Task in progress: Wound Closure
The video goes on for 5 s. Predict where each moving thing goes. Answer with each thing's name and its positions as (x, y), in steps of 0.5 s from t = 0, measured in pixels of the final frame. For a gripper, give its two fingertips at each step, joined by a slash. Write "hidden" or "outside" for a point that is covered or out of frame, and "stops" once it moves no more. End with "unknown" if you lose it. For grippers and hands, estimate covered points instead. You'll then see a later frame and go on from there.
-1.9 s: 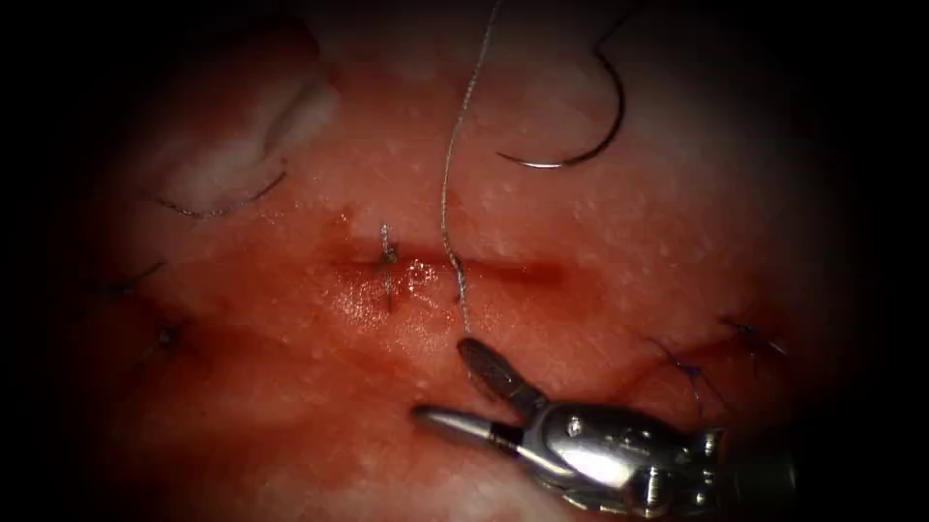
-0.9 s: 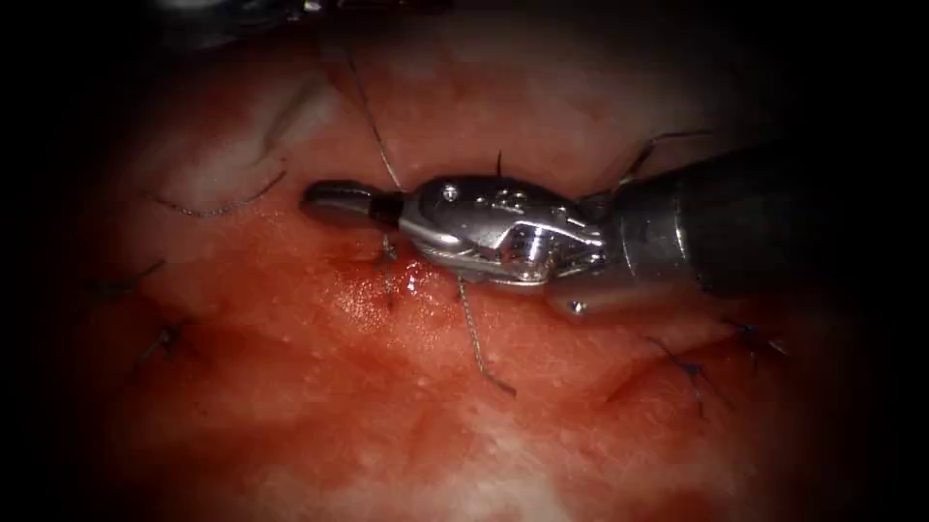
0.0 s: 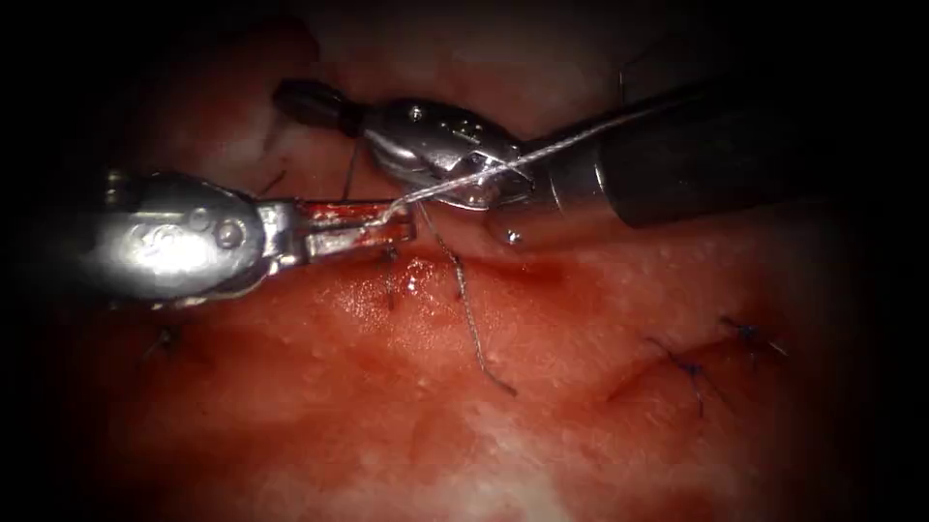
curved suture needle: hidden hidden hidden (549, 191) hidden hidden hidden hidden hidden hidden (575, 177)
grey braided suture thread: (457, 188) (467, 193) (477, 198) (486, 203) (486, 197) (490, 206) (496, 219) (501, 232) stops
left gripper: (411, 210)/(414, 231) (400, 198)/(404, 217) (389, 185)/(394, 203) (377, 173)/(385, 190) (405, 168)/(411, 184) (411, 178)/(417, 194) (412, 193)/(418, 209) (412, 207)/(418, 223) (427, 188)/(433, 205) (441, 169)/(448, 186) (449, 157)/(456, 174)
right gripper: (279, 87)/(274, 99) (328, 114)/(326, 126) (376, 141)/(377, 153) (425, 168)/(428, 180) (410, 189)/(414, 202) (413, 205)/(432, 230) (420, 220)/(458, 259) (428, 235)/(485, 289) (430, 268)/(486, 315) (431, 300)/(487, 342) (435, 331)/(490, 367)

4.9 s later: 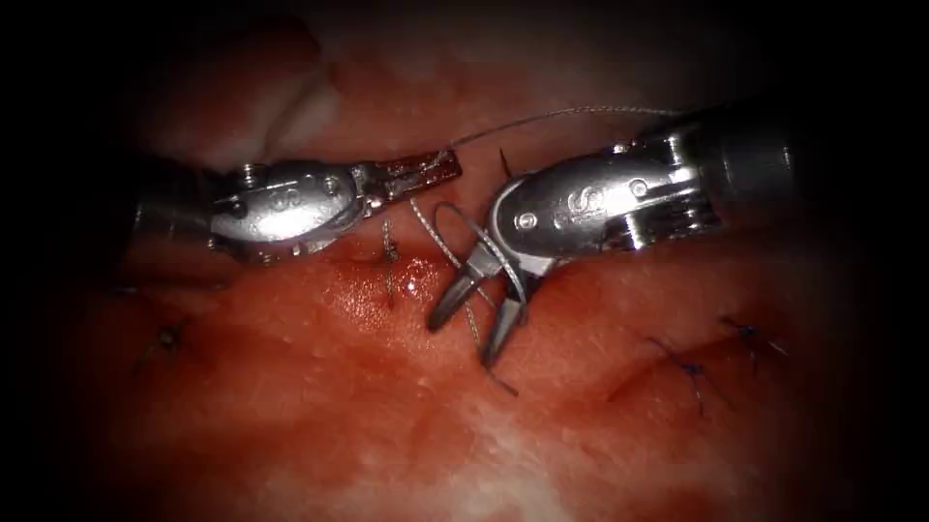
curved suture needle: (575, 177) (576, 177) (576, 176) (569, 169) (564, 145) (607, 106) (596, 84) (570, 66) (534, 50) (514, 105) (515, 177)
grey braided suture thread: (501, 225) (501, 229) (498, 232) (496, 237) (515, 279) (523, 355) (518, 370) (513, 370) (511, 370) (529, 375) (545, 382)
left gripper: (453, 154)/(460, 171) (435, 170)/(441, 187) (417, 188)/(423, 206) (391, 248)/(397, 267) (388, 381)/(394, 401) outside outside outside outside outside outside
right gripper: (433, 326)/(488, 364) (443, 350)/(498, 381) (447, 371)/(483, 389) (445, 344)/(455, 350) (458, 271)/(468, 279) (451, 221)/(459, 229) (447, 206)/(454, 216) (445, 201)/(451, 213) (443, 196)/(449, 209) (531, 177)/(539, 214) (642, 156)/(653, 223)

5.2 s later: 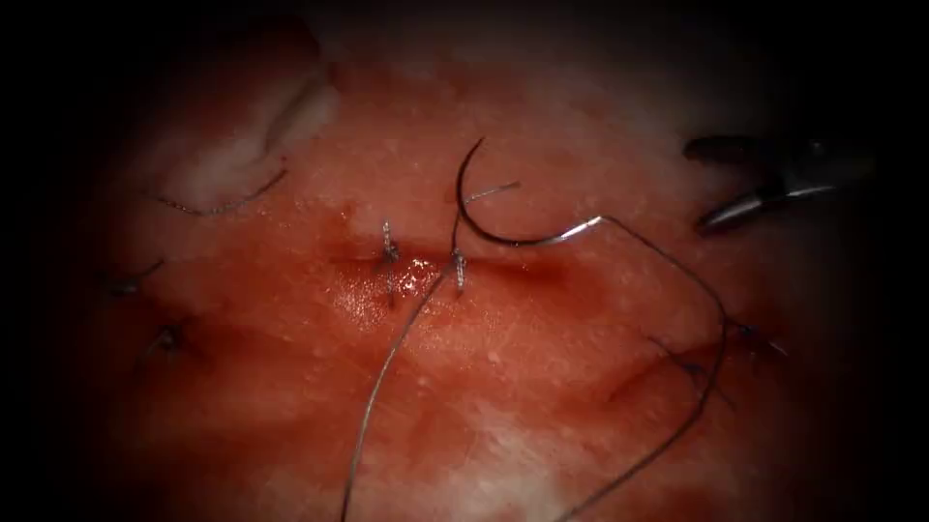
curved suture needle: (515, 206) (523, 193) (525, 199) (522, 208) (518, 216) (515, 223) (512, 229) (519, 236) (532, 243) (546, 249) (546, 249)
grey braided suture thread: (552, 384) (544, 370) (581, 396) (604, 349) (599, 287) (583, 246) (566, 205) (562, 192) (568, 197) (573, 203) (566, 246)
left gripper: outside outside (618, 497)/(624, 519) (625, 371)/(629, 396) (627, 237)/(628, 264) (621, 154)/(622, 179) (616, 71)/(616, 95) (596, 45)/(596, 68) (567, 58)/(567, 79) (537, 71)/(537, 90) (499, 146)/(499, 165)
right gripper: (687, 148)/(698, 226) (688, 73)/(684, 165) (465, 161)/(458, 228) (344, 228)/(339, 286) (308, 240)/(304, 305) (285, 225)/(278, 300) (262, 209)/(251, 295) (279, 208)/(271, 301) (324, 216)/(321, 313) (369, 225)/(372, 326) (406, 222)/(401, 319)

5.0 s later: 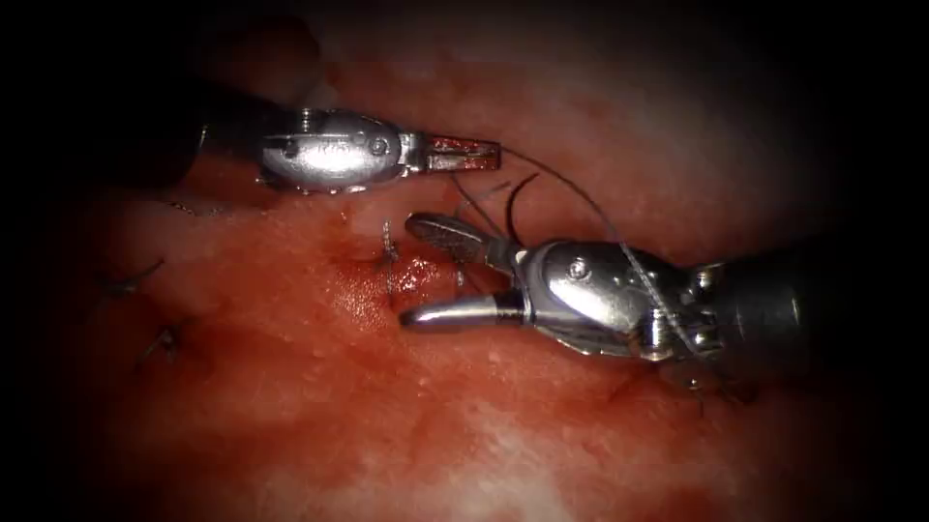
curved suture needle: (546, 249) (549, 246) (549, 246) (551, 246) (552, 246) (552, 252) (552, 249) (549, 248) (547, 247) (544, 246) (561, 219)
grey braided suture thread: (566, 246) (581, 297) (578, 307) (564, 324) (559, 334) (566, 362) (573, 374) (571, 360) (569, 345) (566, 331) (535, 269)
left gripper: (499, 146)/(499, 165) (475, 190)/(473, 209) (446, 216)/(446, 236) (422, 250)/(422, 271) (428, 271)/(428, 293) (460, 334)/(460, 354) (470, 347)/(470, 367) (449, 310)/(449, 331) (429, 273)/(429, 295) (408, 236)/(408, 260) outside
right gripper: (406, 222)/(401, 319) (450, 216)/(434, 297) (449, 218)/(434, 296) (461, 210)/(449, 276) (463, 196)/(450, 254) (493, 187)/(472, 216) (462, 209)/(450, 219) (450, 211)/(441, 220) (439, 213)/(433, 222) (428, 215)/(424, 223) (441, 236)/(436, 246)

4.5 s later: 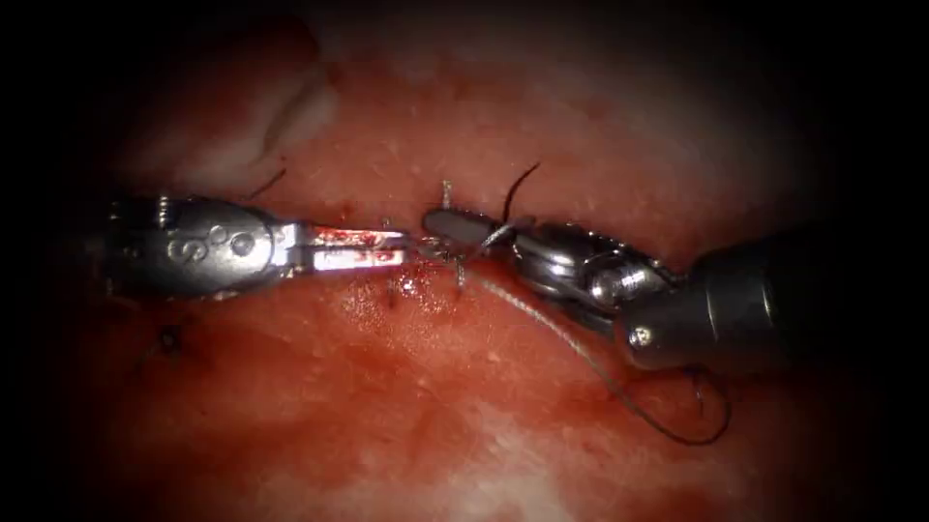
curved suture needle: (544, 246) (561, 219) (579, 192) (599, 181) (633, 238) (647, 277) (604, 326) (589, 338) (604, 339) (626, 352) (654, 373)
grey braided suture thread: (566, 331) (535, 269) (504, 208) (478, 162) (475, 176) (479, 181) (491, 188) (495, 196) (492, 211) (515, 212) (555, 204)
right gripper: (428, 215)/(424, 223) (441, 236)/(436, 246) (454, 257)/(449, 269) (463, 279)/(457, 292) (453, 302)/(449, 315) (446, 310)/(443, 323) (447, 334)/(444, 345) (433, 348)/(430, 361) (485, 306)/(466, 376) (487, 260)/(456, 345) (454, 212)/(416, 283)

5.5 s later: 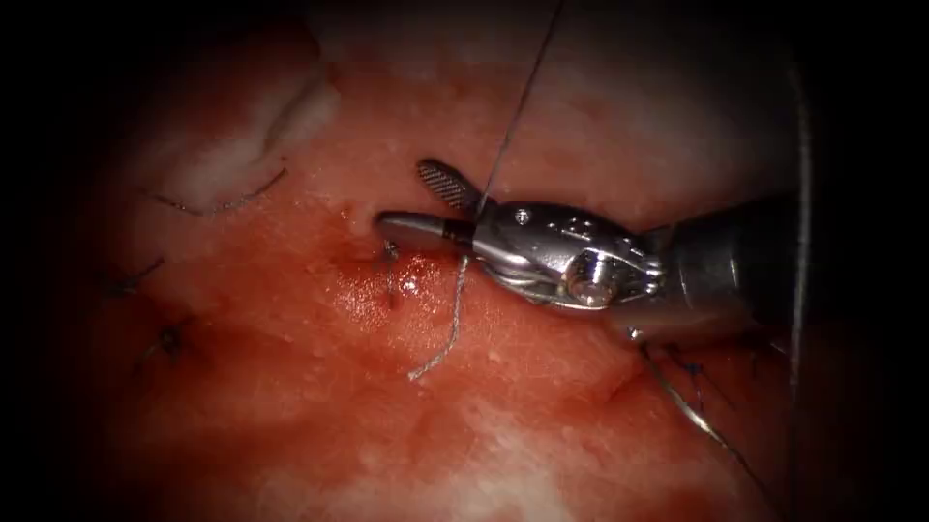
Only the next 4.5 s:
curved suture needle: (682, 394) (686, 392) (688, 389) (696, 381) (706, 362) (697, 345) (635, 390) (622, 399) stops
grey braided suture thread: (595, 196) (604, 196) (617, 188) (579, 125) (525, 87) (501, 148) (463, 272) (386, 307) (300, 319) (213, 331)
right gripper: (421, 164)/(376, 222) (411, 171)/(369, 231) (394, 191)/(372, 227) (450, 178)/(430, 215) (606, 137)/(579, 196) (783, 107)/(771, 160) (778, 96)/(764, 150) (756, 102)/(734, 157) (731, 111)/(699, 169) (706, 120)/(663, 180)

